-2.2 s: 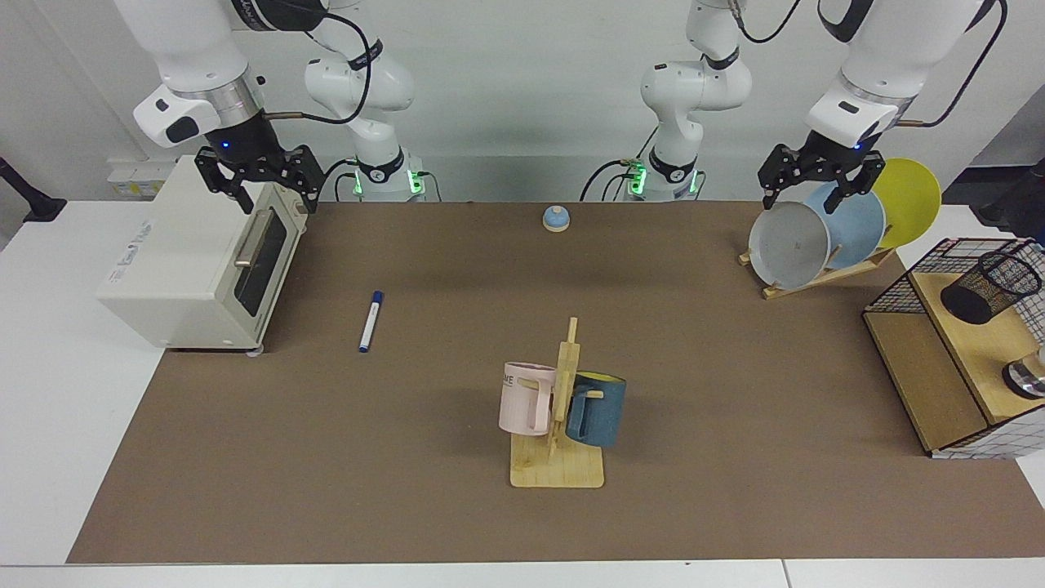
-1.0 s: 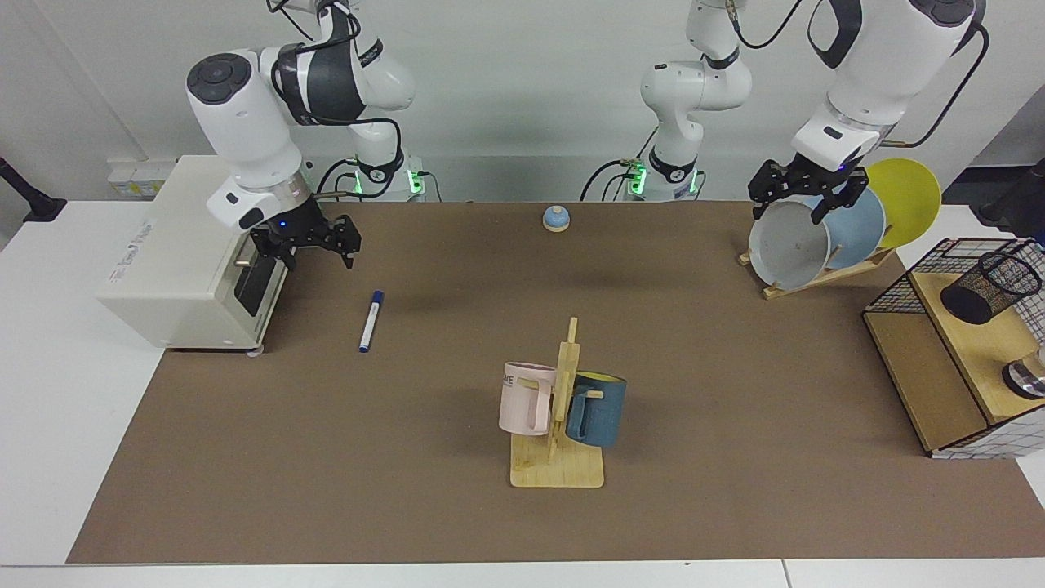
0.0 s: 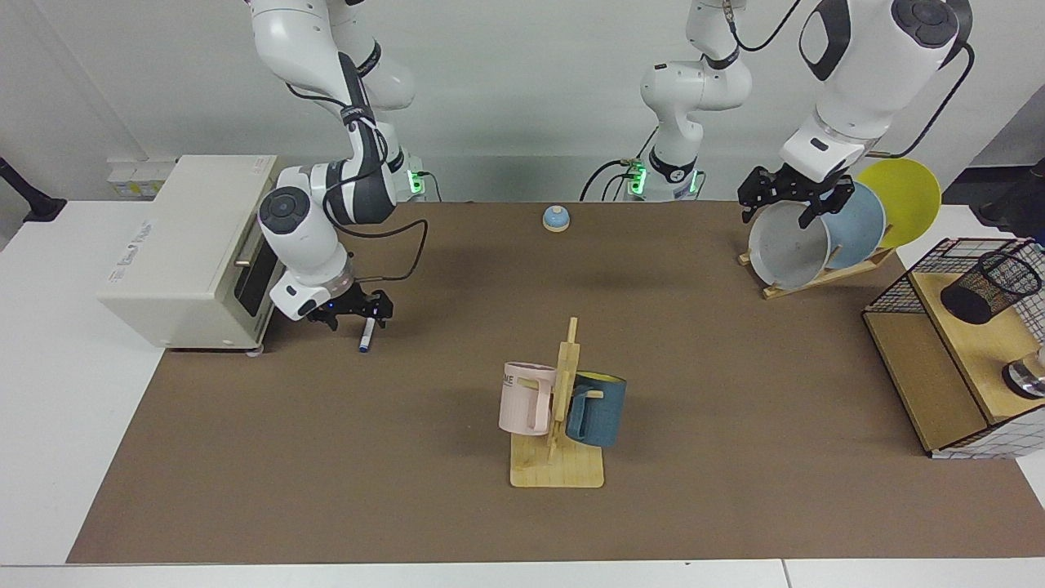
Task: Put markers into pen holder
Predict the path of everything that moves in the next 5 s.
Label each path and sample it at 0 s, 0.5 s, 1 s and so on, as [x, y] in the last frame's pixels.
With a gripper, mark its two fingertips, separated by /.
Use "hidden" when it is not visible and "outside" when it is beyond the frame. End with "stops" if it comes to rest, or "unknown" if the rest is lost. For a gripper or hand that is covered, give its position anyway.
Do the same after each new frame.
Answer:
white marker with blue cap: [371, 322] [371, 322] [370, 322] [372, 321] [392, 316] [439, 296] [500, 269] [553, 245] [584, 232] [597, 230] [600, 230]
robot's left gripper: [746, 220]/[800, 225] [745, 221]/[798, 226] [745, 222]/[798, 227] [745, 223]/[798, 228] [744, 226]/[800, 236] [741, 218]/[790, 247] [726, 212]/[760, 251] [687, 209]/[715, 250] [641, 201]/[666, 242] [624, 203]/[648, 243] [621, 207]/[642, 240]
robot's right gripper: [339, 329]/[383, 327] [343, 341]/[385, 340] [348, 340]/[381, 341] [363, 341]/[371, 342] [383, 337]/[391, 338] [426, 316]/[434, 318] [479, 286]/[485, 291] [533, 255]/[537, 261] [561, 243]/[566, 249] [572, 243]/[576, 249] [577, 241]/[581, 247]

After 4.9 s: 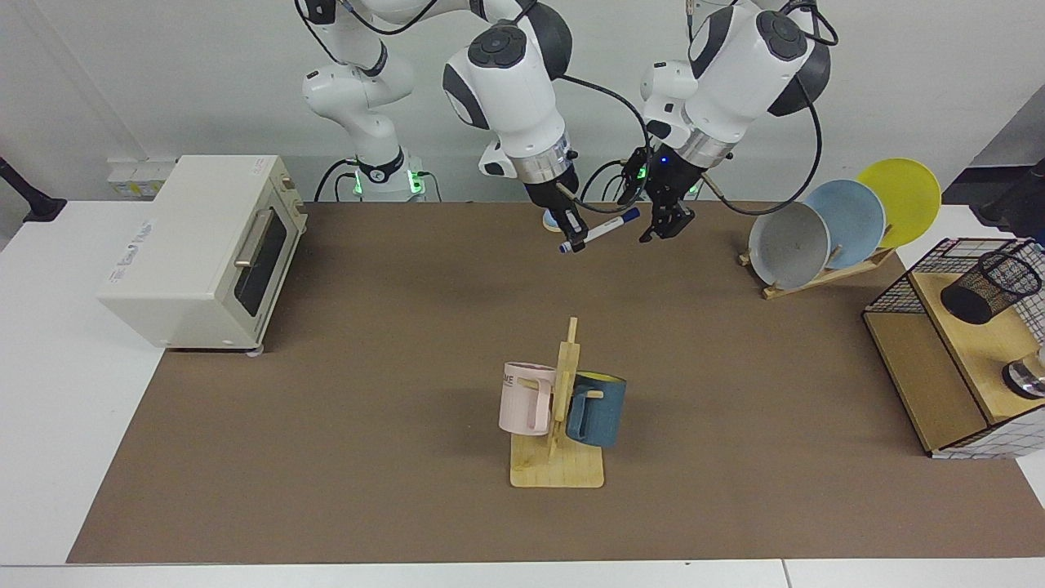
white marker with blue cap: [599, 230] [602, 229] [603, 229] [605, 231] [624, 239] [666, 251] [730, 257] [807, 249] [901, 242] [995, 241] [1027, 250]
robot's left gripper: [622, 206]/[643, 241] [621, 208]/[640, 240] [620, 217]/[629, 232] [622, 222]/[627, 230] [645, 230]/[650, 238] [686, 239]/[692, 246] [750, 239]/[757, 245] [831, 228]/[839, 234] [940, 215]/[947, 223] outside outside
robot's right gripper: [575, 243]/[579, 249] [579, 241]/[583, 247] [578, 242]/[582, 247] [577, 240]/[583, 250] [532, 236]/[560, 265] [412, 261]/[459, 273] [342, 256]/[399, 253] [301, 223]/[361, 222] [289, 221]/[349, 220] stops

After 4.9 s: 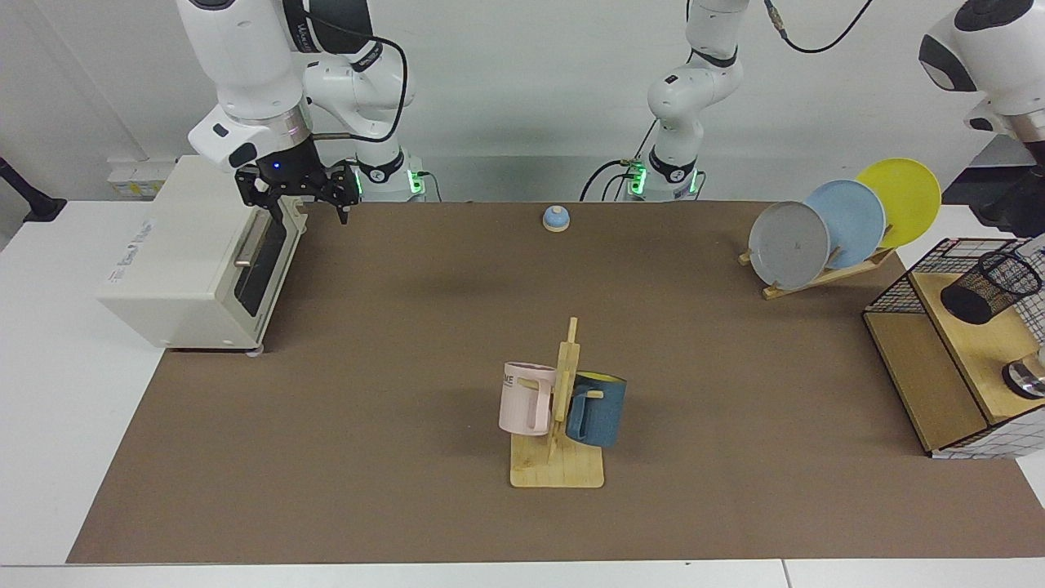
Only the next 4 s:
white marker with blue cap: [1029, 248] [1019, 258] [1011, 265] [1006, 289] stops
robot's left gripper: outside outside outside outside [924, 223]/[982, 251] [827, 238]/[891, 250] [776, 248]/[832, 248] stops

